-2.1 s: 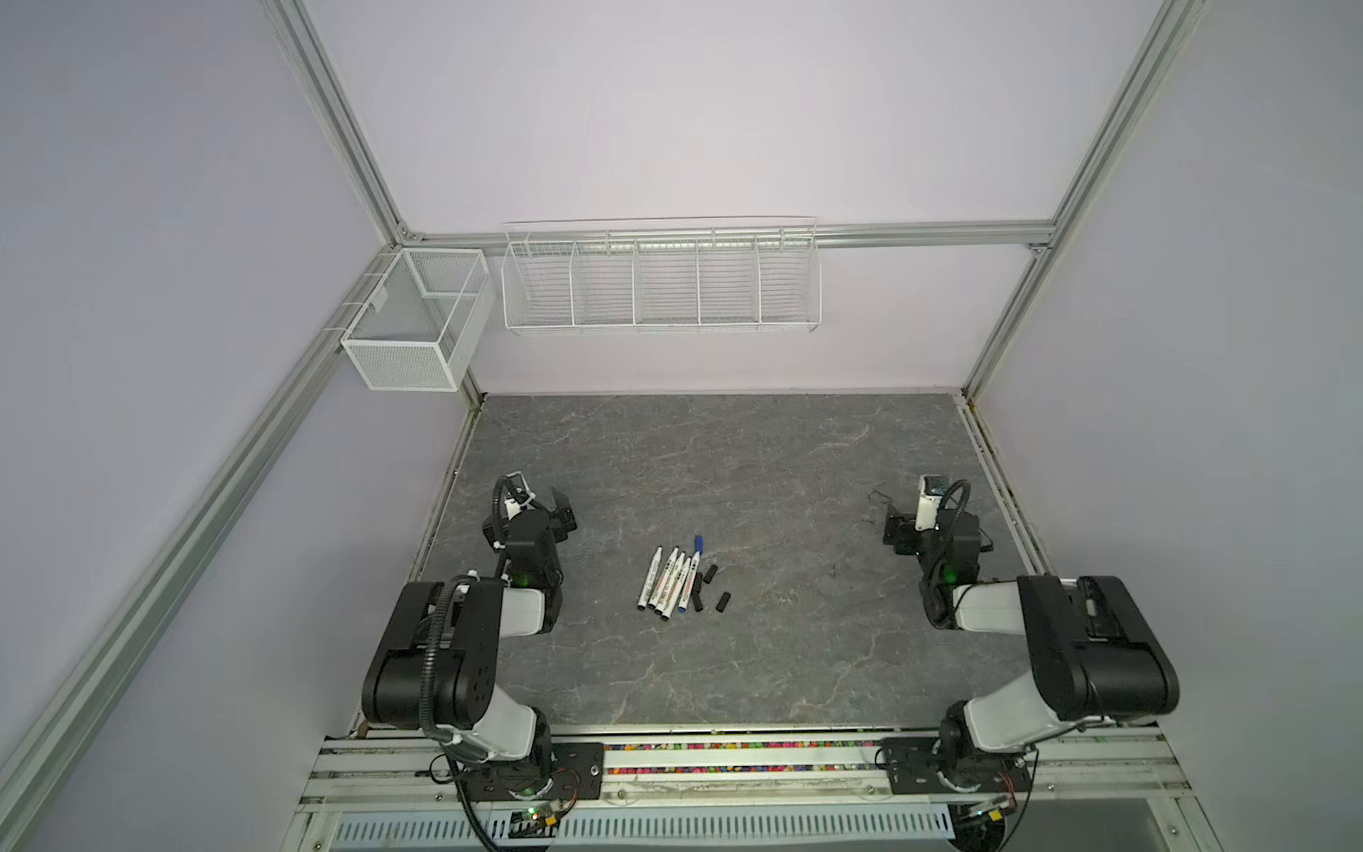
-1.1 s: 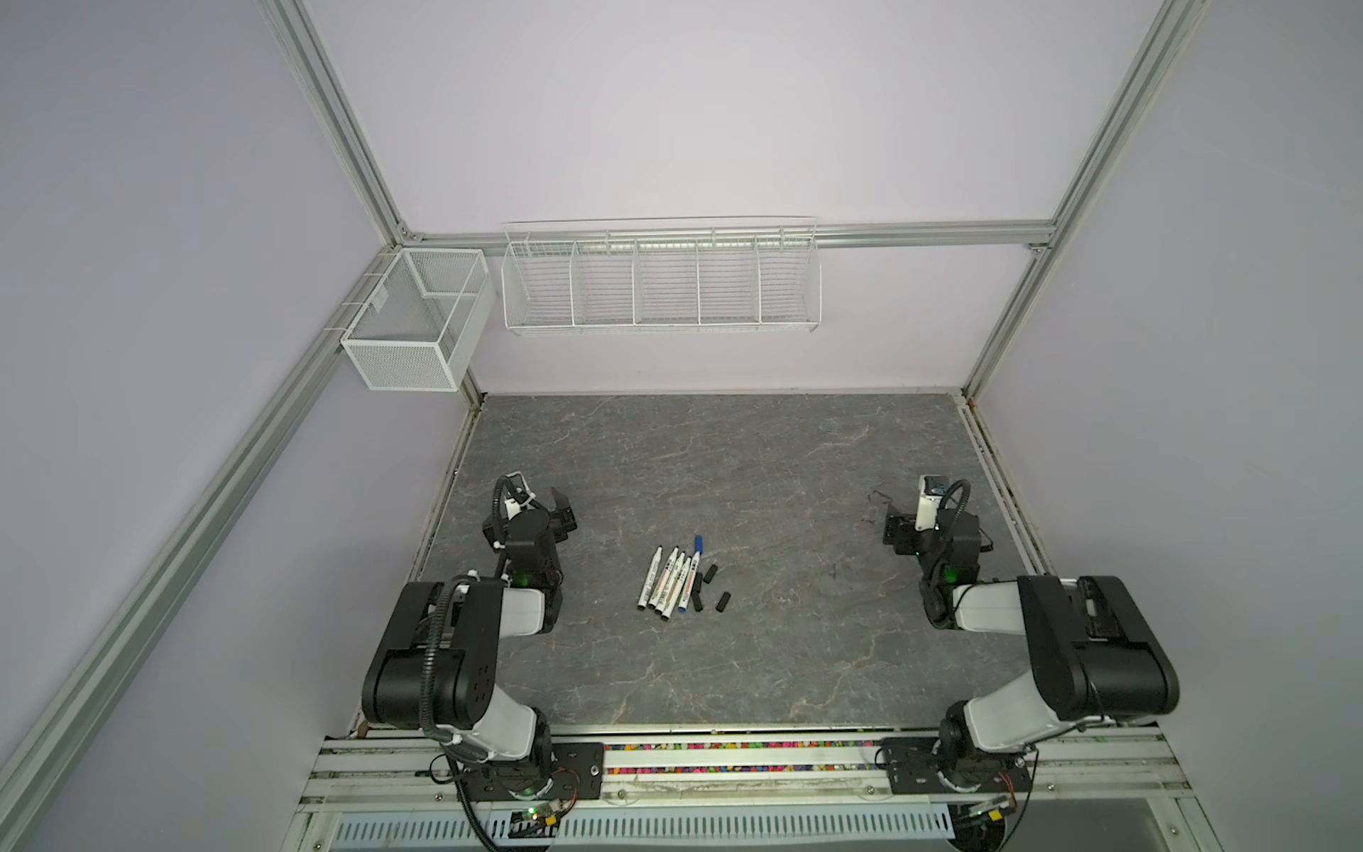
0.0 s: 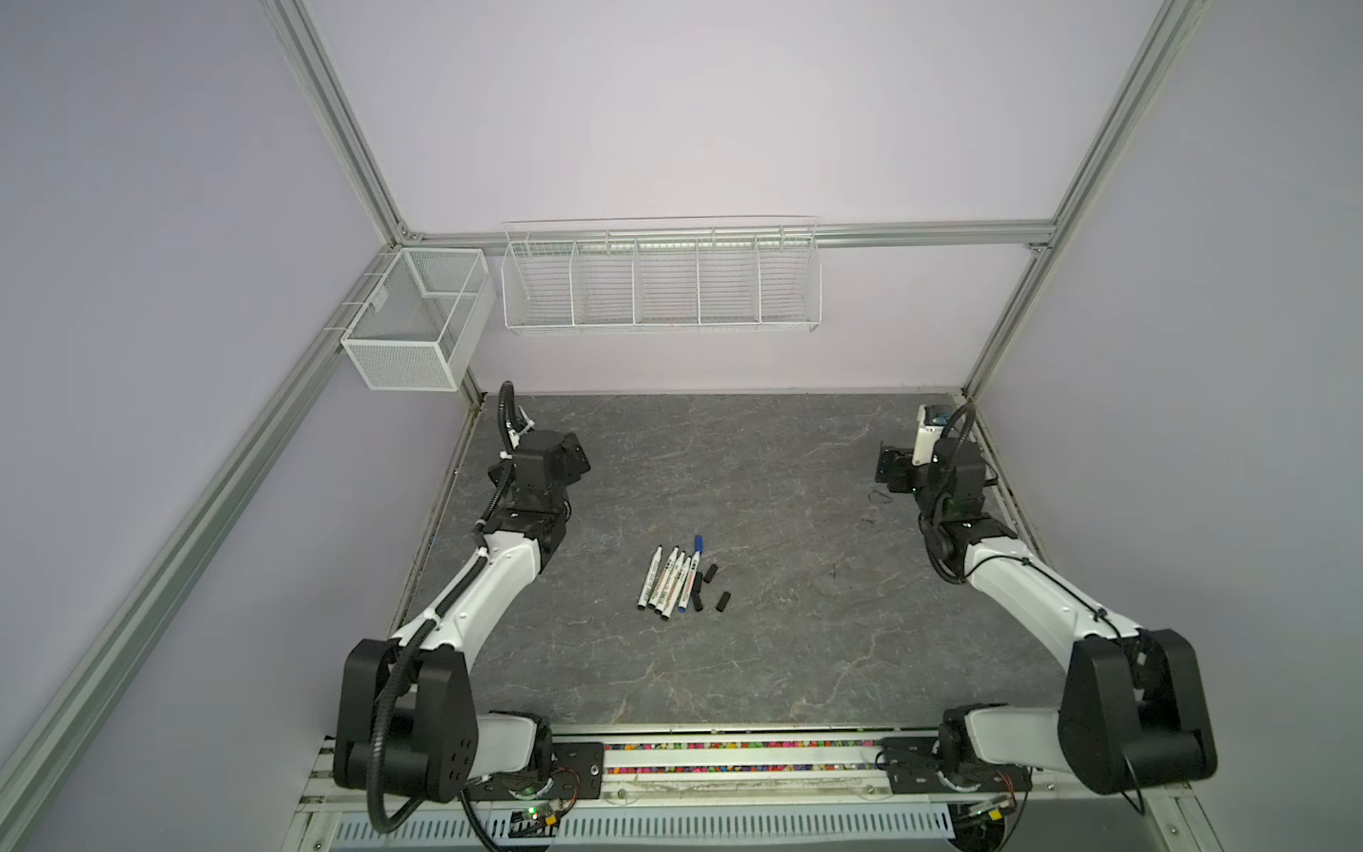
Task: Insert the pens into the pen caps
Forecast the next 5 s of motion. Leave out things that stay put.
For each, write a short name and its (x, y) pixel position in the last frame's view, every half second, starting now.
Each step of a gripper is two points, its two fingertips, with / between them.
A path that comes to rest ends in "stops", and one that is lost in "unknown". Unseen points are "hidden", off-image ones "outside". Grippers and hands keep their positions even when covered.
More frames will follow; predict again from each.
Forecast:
white marker pen: (650, 577) (650, 577) (645, 577) (638, 575) (647, 524) (660, 513) (666, 506) (674, 498) stops
robot's left gripper: (513, 461)/(566, 440) (598, 559)/(639, 550) (614, 584)/(649, 580) (624, 583)/(637, 581) (643, 541)/(646, 541) (659, 523)/(663, 523) (669, 523)/(673, 523) (660, 520)/(683, 520) (667, 509)/(688, 510) (683, 501)/(696, 502) (692, 497)/(697, 497)
robot's right gripper: (883, 444)/(933, 446) (813, 448)/(858, 445) (806, 454)/(849, 451) (803, 456)/(846, 453) (770, 462)/(808, 457) (676, 494)/(700, 477) (656, 505)/(665, 497) (658, 504)/(662, 501) (673, 478)/(676, 477) (676, 478)/(679, 477) (681, 478)/(688, 475)

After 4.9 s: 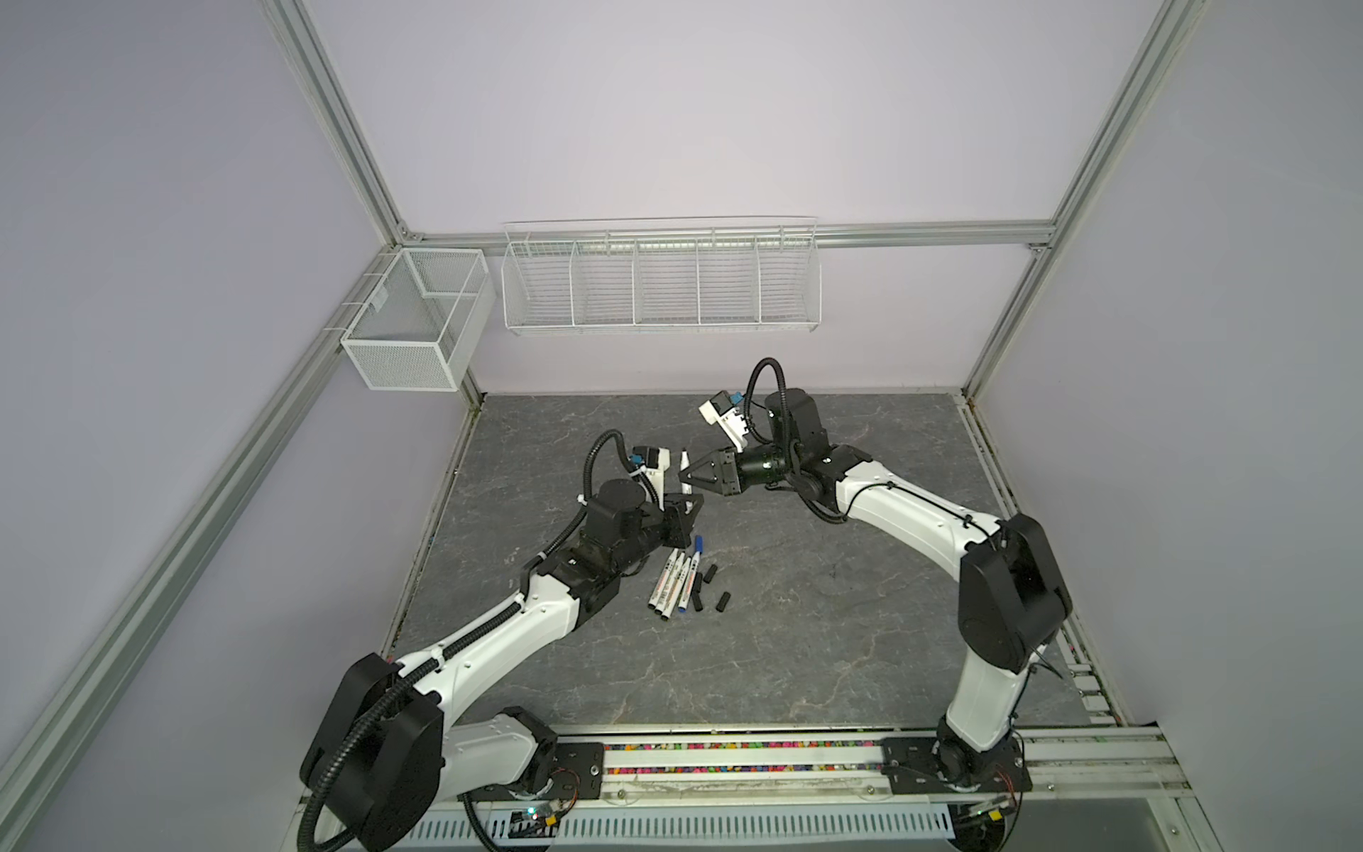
white marker pen: (686, 490) (643, 501) (617, 508) (608, 512) (610, 512) (613, 513) (623, 518) (641, 522) (669, 525) (679, 526) (681, 522)
black pen cap: (722, 601) hidden hidden hidden hidden hidden hidden hidden (729, 491) (681, 481) (679, 475)
robot's left gripper: (694, 498)/(699, 499) (644, 510)/(649, 509) (624, 518)/(630, 515) (616, 523)/(621, 520) (616, 524)/(622, 521) (620, 524)/(626, 522) (628, 527)/(634, 525) (644, 535)/(649, 534) (679, 537)/(684, 538) stops
robot's right gripper: (680, 476)/(682, 475) (713, 561)/(735, 544) (721, 623)/(740, 605) (709, 612)/(730, 593) (711, 597)/(730, 581) (724, 593)/(743, 577) (718, 592)/(731, 577) (725, 581)/(729, 576) (720, 473)/(725, 471) (680, 485)/(684, 483) (677, 476)/(681, 474)

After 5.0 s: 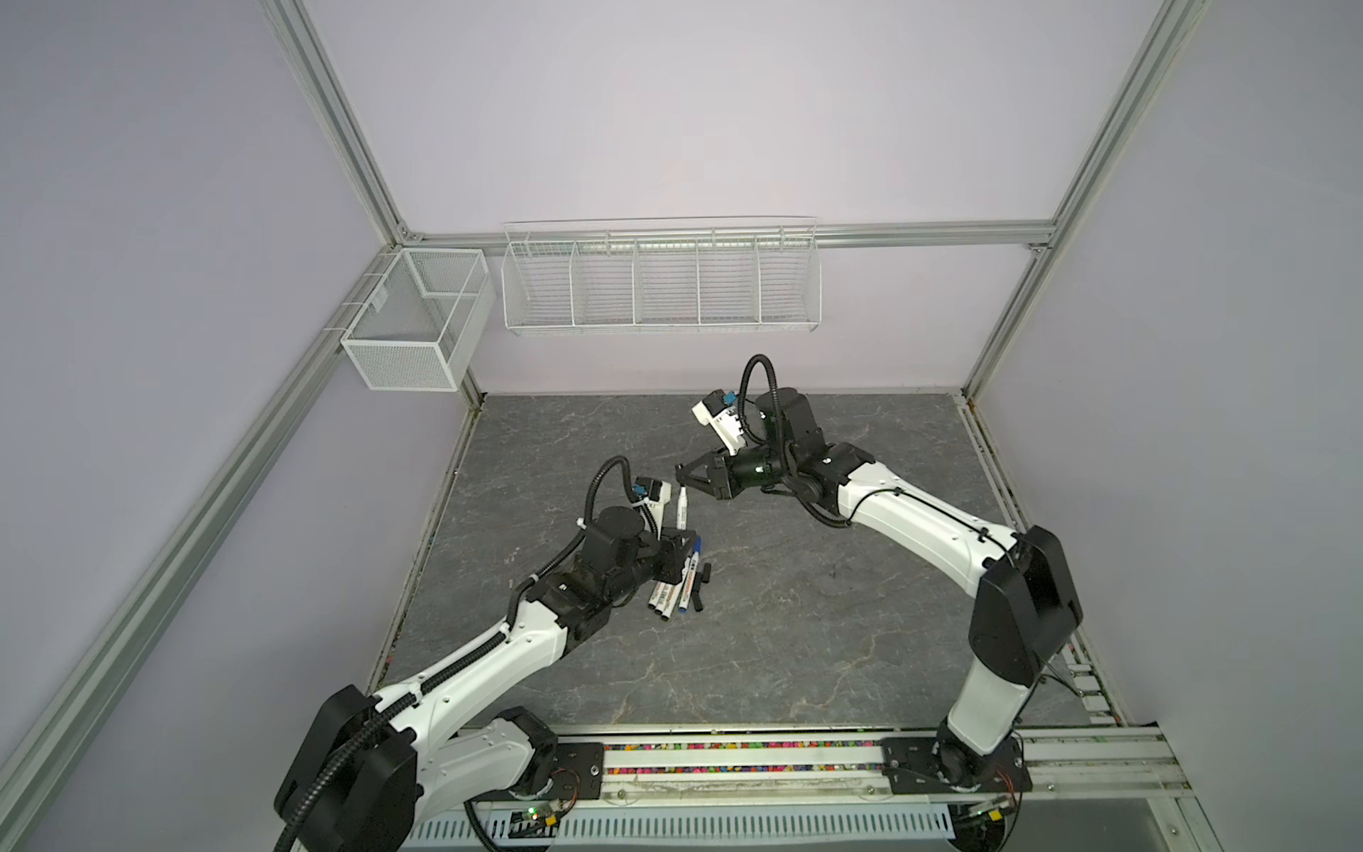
white marker pen: (681, 522) (681, 520) (688, 517) (705, 493) (706, 472) (703, 474) (706, 499) (707, 509) (707, 509) (709, 500) (717, 500)
black pen cap: (679, 475) (679, 471) (686, 474) (704, 449) (706, 429) (702, 431) (707, 456) (710, 467) (712, 469) (717, 462) (730, 464)
robot's left gripper: (687, 535)/(692, 536) (688, 533)/(693, 534) (691, 530)/(696, 531) (714, 497)/(720, 499) (717, 473)/(722, 475) (708, 480)/(713, 481) (715, 511)/(720, 513) stops
robot's right gripper: (677, 476)/(681, 474) (677, 472)/(680, 471) (681, 480)/(684, 478) (700, 454)/(704, 451) (704, 467)/(709, 462) (714, 473)/(729, 460) (702, 437)/(718, 427) (697, 456)/(706, 451) (701, 465)/(704, 462) (701, 461)/(705, 458) (720, 462)/(723, 460)

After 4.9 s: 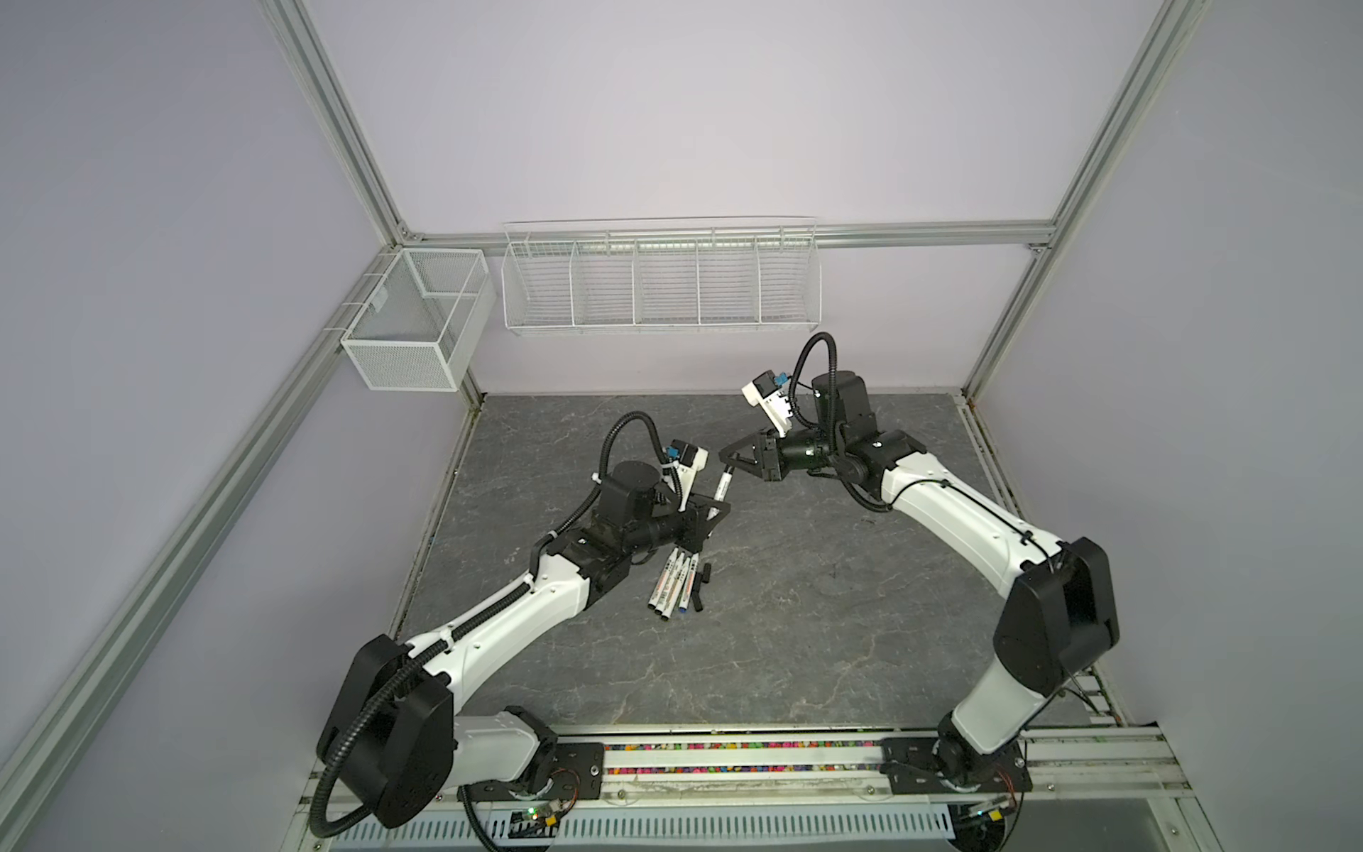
white marker pen: (664, 577) (664, 577) (664, 577) (664, 577) (664, 577) (664, 577) (664, 577) (664, 577) (662, 577) (656, 577) (674, 545)
robot's left gripper: (720, 501)/(724, 503) (719, 508)/(724, 510) (727, 492)/(732, 493) (705, 476)/(709, 475) (701, 497)/(713, 495) (691, 504)/(712, 502) (662, 545)/(684, 543) (650, 577)/(667, 576) (648, 581)/(664, 580) (650, 581)/(656, 581) (678, 530)/(681, 530)
robot's right gripper: (720, 461)/(723, 459) (716, 472)/(719, 471) (728, 463)/(739, 465) (767, 423)/(783, 428) (773, 438)/(790, 442) (774, 440)/(791, 443) (773, 455)/(791, 458) (765, 461)/(782, 463) (763, 462)/(781, 463) (763, 462)/(780, 464) (731, 486)/(748, 485)

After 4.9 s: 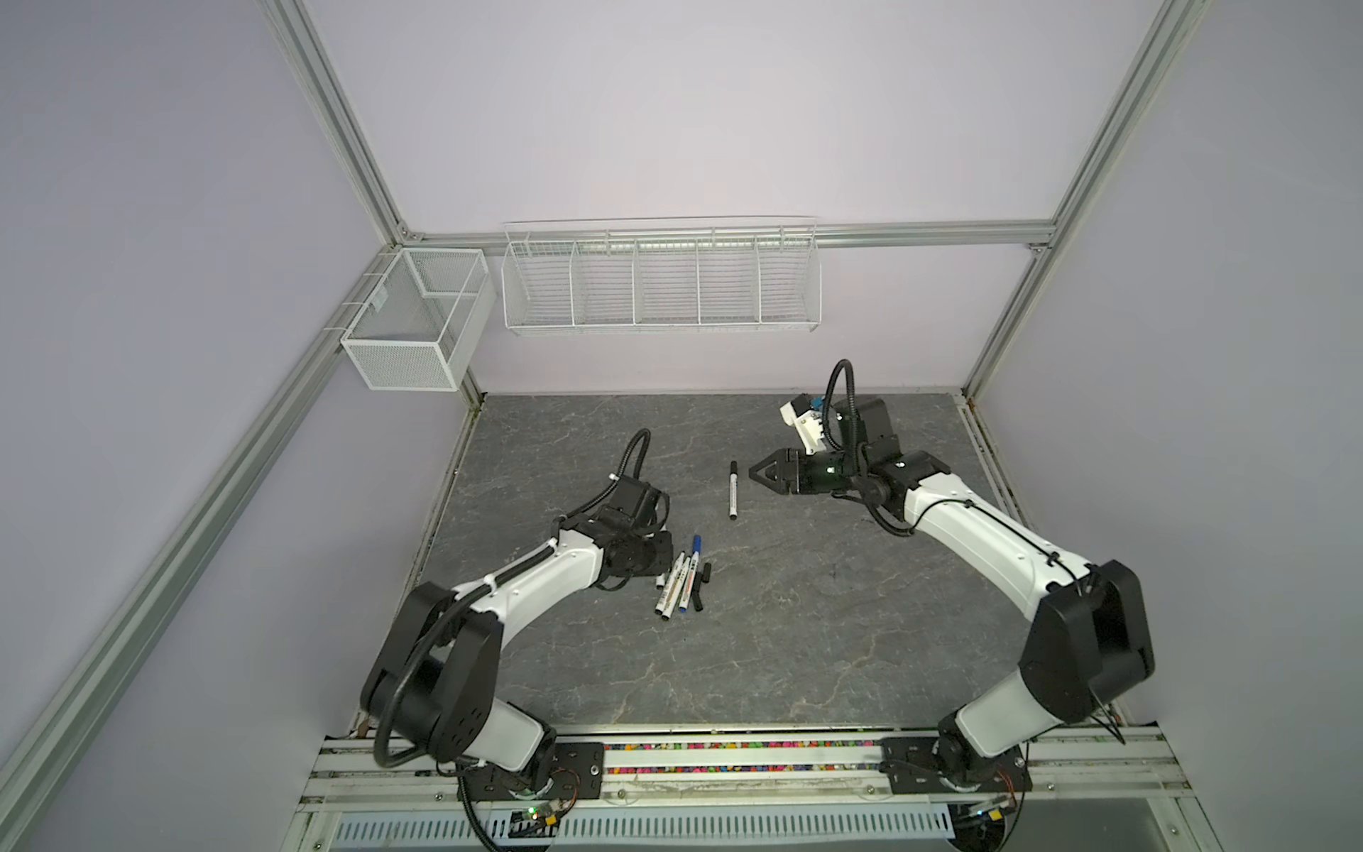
white marker pen: (662, 556) (705, 513) (706, 505) (707, 499) (698, 494) (660, 498) (633, 503) stops
robot's left gripper: (661, 560)/(664, 560) (705, 515)/(709, 515) (707, 508)/(710, 509) (702, 509)/(718, 511) (714, 511)/(718, 511) (649, 520)/(654, 518) (641, 520)/(645, 519) stops
robot's right gripper: (749, 474)/(767, 474) (704, 486)/(718, 485) (701, 490)/(710, 489) (701, 486)/(705, 486) (702, 481)/(707, 481) (714, 543)/(730, 537) (702, 584)/(720, 574) (706, 575)/(722, 566) (710, 572)/(725, 563) (706, 571)/(721, 561) (703, 567)/(715, 558)

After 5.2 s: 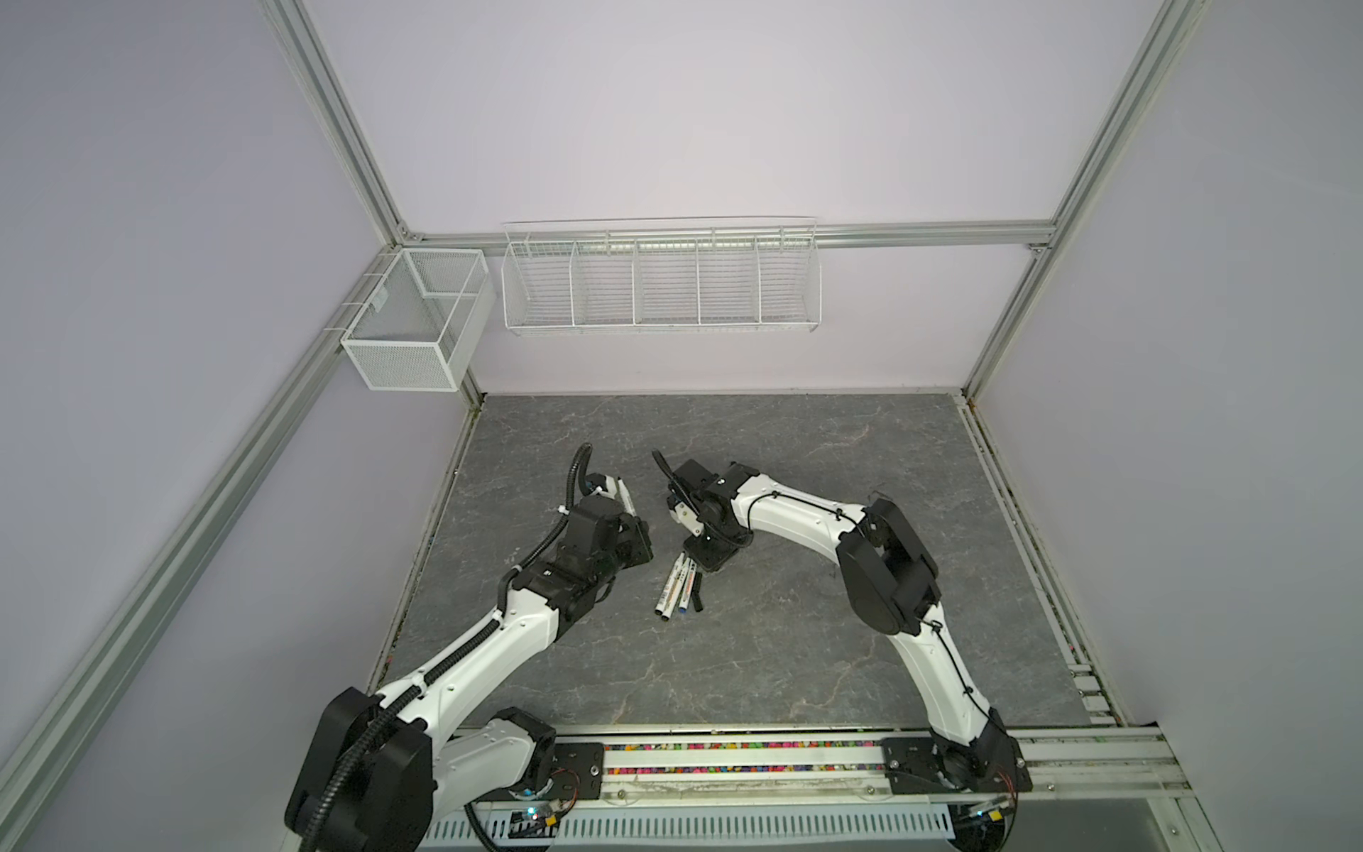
white marker pen: (630, 511) (662, 523) (690, 532) (690, 530) (692, 529) (698, 516) (700, 510) (697, 507) (693, 505) (688, 489) (688, 490)
black pen cap: hidden (747, 513) (701, 471) (689, 479) (690, 485) (698, 474) (700, 469) (701, 465) (694, 466) (686, 456) (686, 458)
robot's left gripper: (639, 529)/(644, 528) (664, 541)/(669, 541) (692, 553)/(696, 554) (693, 549)/(698, 550) (693, 546)/(698, 547) (701, 530)/(705, 531) (706, 519)/(711, 521) (699, 511)/(703, 513) (697, 511)/(702, 514) (693, 491)/(698, 493) (699, 508)/(703, 510)
robot's right gripper: (708, 564)/(714, 558) (742, 525)/(747, 524) (697, 468)/(701, 468) (685, 477)/(688, 476) (687, 483)/(690, 482) (692, 475)/(695, 474) (696, 469)/(698, 467) (697, 465)/(700, 463) (691, 471)/(694, 468) (698, 493)/(707, 486) (709, 462)/(719, 454)

